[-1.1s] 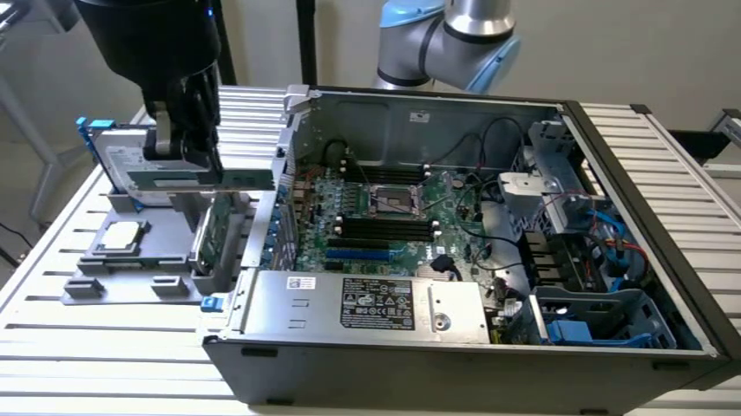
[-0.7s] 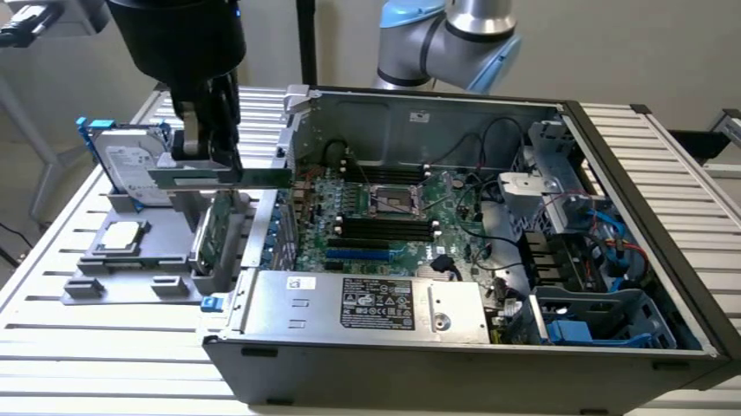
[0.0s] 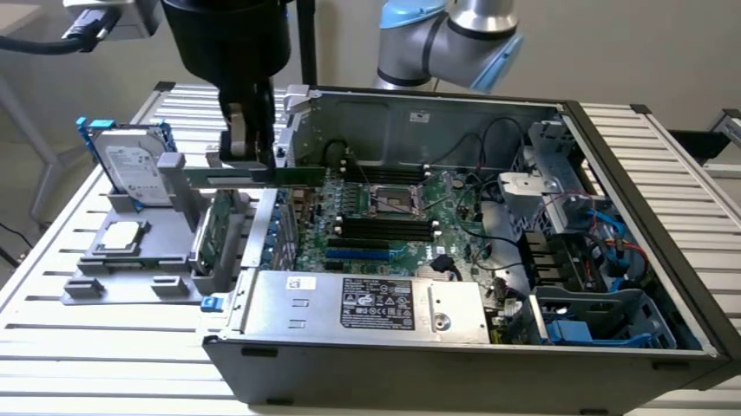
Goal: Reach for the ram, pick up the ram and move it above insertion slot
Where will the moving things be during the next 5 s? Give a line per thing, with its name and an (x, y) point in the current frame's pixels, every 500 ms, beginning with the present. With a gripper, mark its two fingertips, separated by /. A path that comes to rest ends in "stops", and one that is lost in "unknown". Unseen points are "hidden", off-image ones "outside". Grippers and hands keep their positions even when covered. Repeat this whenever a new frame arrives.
green RAM module: (255, 178) (276, 178) (299, 179) (325, 180) (346, 177) (365, 173) (372, 164) (377, 156) (381, 149) (384, 147) (387, 145)
gripper: (271, 176)/(271, 178) (295, 176)/(295, 179) (318, 177)/(318, 179) (341, 178)/(342, 181) (364, 178)/(365, 180) (381, 173)/(382, 175) (390, 165)/(390, 167) (394, 157)/(395, 160) (397, 150)/(397, 152) (398, 144)/(399, 146) (400, 141)/(400, 143)

